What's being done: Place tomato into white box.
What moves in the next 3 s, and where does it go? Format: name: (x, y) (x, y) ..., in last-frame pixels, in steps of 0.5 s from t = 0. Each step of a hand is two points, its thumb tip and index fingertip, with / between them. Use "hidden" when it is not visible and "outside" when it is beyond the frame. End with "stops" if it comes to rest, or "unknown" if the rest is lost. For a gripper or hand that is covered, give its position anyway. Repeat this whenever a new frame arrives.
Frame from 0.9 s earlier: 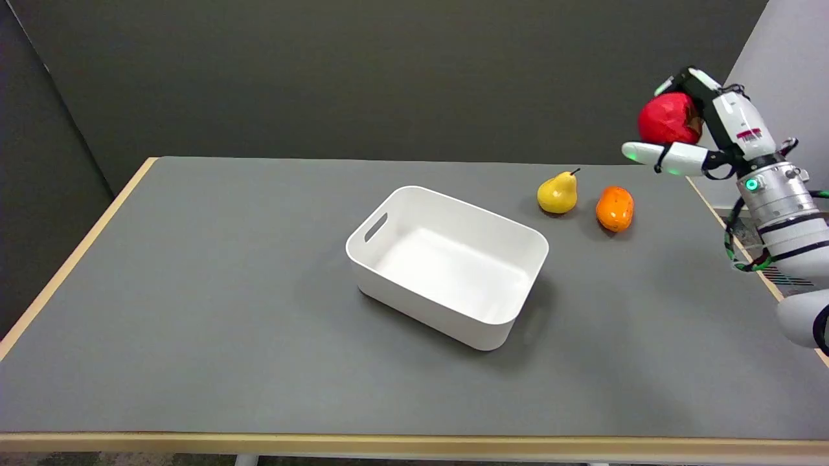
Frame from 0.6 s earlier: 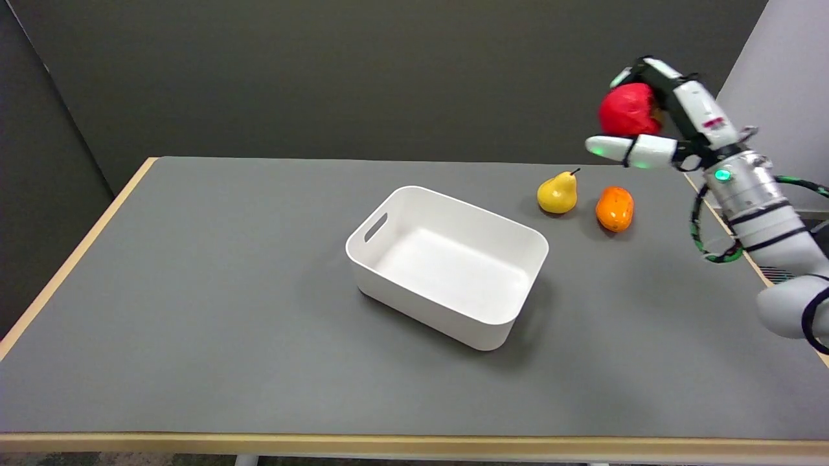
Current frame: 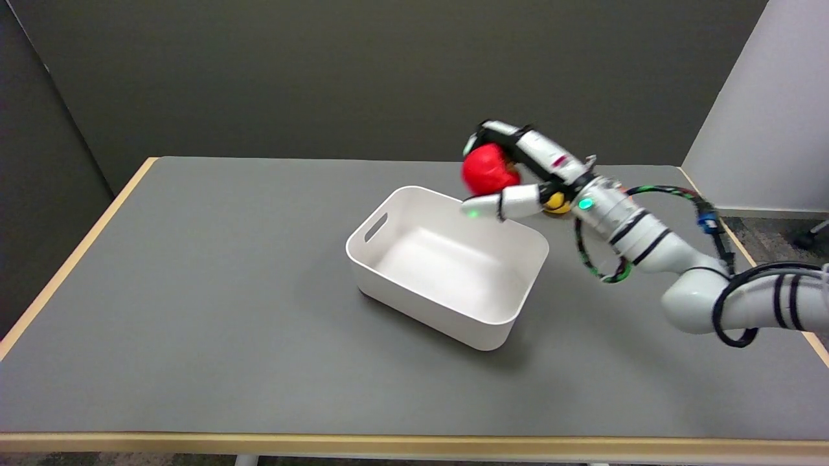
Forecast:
red tomato: (491, 171) (440, 229) (437, 233) (431, 253) (426, 273) (431, 286) (433, 289)
white robot hand: (462, 207)/(466, 151) (418, 269)/(418, 210) (416, 267)/(399, 215) (418, 242)/(400, 186) (419, 217)/(401, 157) (448, 170)/(438, 105) (537, 107)/(539, 51)

